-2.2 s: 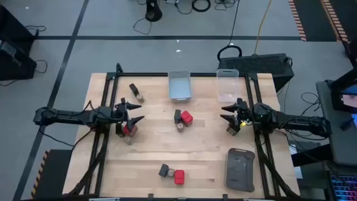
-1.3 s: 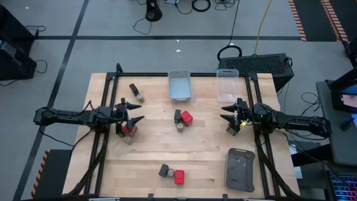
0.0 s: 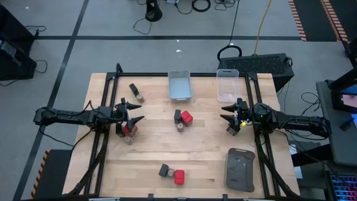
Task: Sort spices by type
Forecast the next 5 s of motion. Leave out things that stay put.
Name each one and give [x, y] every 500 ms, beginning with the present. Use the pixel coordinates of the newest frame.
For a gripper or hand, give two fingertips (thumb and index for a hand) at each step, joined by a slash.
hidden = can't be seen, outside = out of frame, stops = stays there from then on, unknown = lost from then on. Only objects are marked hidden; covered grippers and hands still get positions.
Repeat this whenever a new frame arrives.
robot's left gripper: [142, 107]/[145, 117] [142, 107]/[145, 117] [142, 107]/[145, 117] [142, 108]/[145, 116] [143, 110]/[144, 120] [143, 105]/[143, 116] [148, 101]/[149, 114] [153, 103]/[154, 115] stops
robot's right gripper: [220, 115]/[221, 109] [220, 115]/[221, 109] [220, 114]/[221, 108] [222, 111]/[222, 105] [218, 107]/[219, 101] [210, 106]/[212, 99] [215, 111]/[217, 104] [227, 116]/[231, 110] [230, 113]/[235, 108] [231, 117]/[237, 112] [230, 121]/[236, 116]

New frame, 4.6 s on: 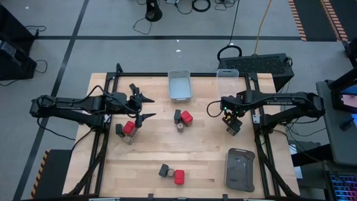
human hand: outside outside outside outside outside outside outside outside outside [260, 199]/[261, 194] [259, 197]/[256, 188]
robot's right gripper: [231, 118]/[237, 113] [231, 121]/[237, 116] [232, 123]/[237, 117] [234, 124]/[240, 119] [235, 124]/[238, 120] [235, 123]/[237, 120] [230, 111]/[232, 108] [228, 91]/[229, 87] [228, 83]/[228, 79] [228, 76]/[228, 72] [227, 76]/[227, 73]

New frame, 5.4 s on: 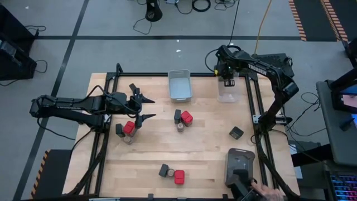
human hand: [258, 195]/[252, 183] [258, 194]/[251, 181] [257, 194]/[251, 180] [257, 193]/[252, 179] [252, 196]/[251, 185] [245, 200]/[247, 193] outside outside outside outside outside
robot's left gripper: [155, 102]/[156, 114] [155, 102]/[156, 114] [155, 102]/[156, 114] [155, 102]/[156, 114] [155, 102]/[156, 114] [157, 102]/[158, 114] [160, 110]/[162, 121] [146, 116]/[148, 127] [132, 111]/[138, 120] [145, 107]/[149, 118] [147, 103]/[150, 115]
robot's right gripper: [225, 76]/[224, 73] [224, 76]/[224, 73] [223, 77]/[223, 73] [224, 77]/[224, 71] [224, 75]/[224, 70] [212, 90]/[212, 85] [201, 113]/[201, 107] [193, 128]/[191, 122] [184, 126]/[181, 120] [178, 118]/[175, 113] [175, 116]/[171, 110]

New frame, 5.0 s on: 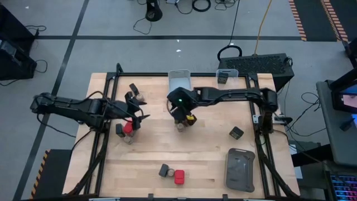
robot's right gripper: [175, 116]/[171, 110] [178, 119]/[174, 115] [178, 119]/[172, 116] [179, 121]/[171, 118] [180, 118]/[172, 115] [180, 114]/[173, 110] [182, 115]/[175, 113] [181, 116]/[174, 114] [179, 115]/[175, 114] [178, 109]/[174, 108] [193, 83]/[191, 79]

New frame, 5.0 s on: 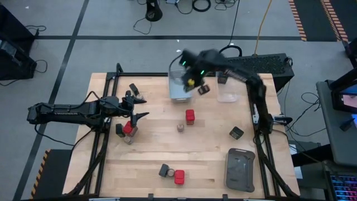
human hand: outside outside [262, 200]/[259, 192] [262, 199]/[258, 191] [260, 198]/[255, 189] [259, 196]/[252, 187] [259, 196]/[251, 185] [258, 196]/[250, 183] [258, 195]/[250, 183] outside outside
robot's right gripper: [193, 83]/[191, 79] [211, 70]/[212, 66] [227, 73]/[227, 69] [227, 79]/[226, 75] [225, 80]/[225, 76] [223, 82]/[223, 78] [223, 81]/[223, 78] [223, 82]/[223, 77] [225, 81]/[225, 76] [223, 80]/[222, 74] [206, 87]/[205, 80]

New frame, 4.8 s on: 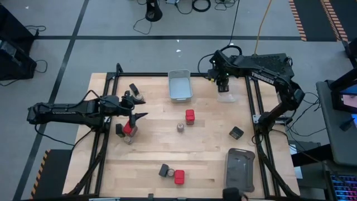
robot's left gripper: [146, 103]/[148, 113] [134, 106]/[137, 115] [124, 122]/[131, 127] [114, 118]/[124, 123] [113, 122]/[122, 128] [114, 128]/[124, 131] [113, 129]/[123, 133] [114, 129]/[124, 133] [115, 128]/[124, 133] [117, 130]/[121, 132] [116, 125]/[121, 127]
robot's right gripper: [216, 81]/[215, 75] [196, 99]/[194, 92] [190, 110]/[187, 103] [190, 112]/[187, 106] stops

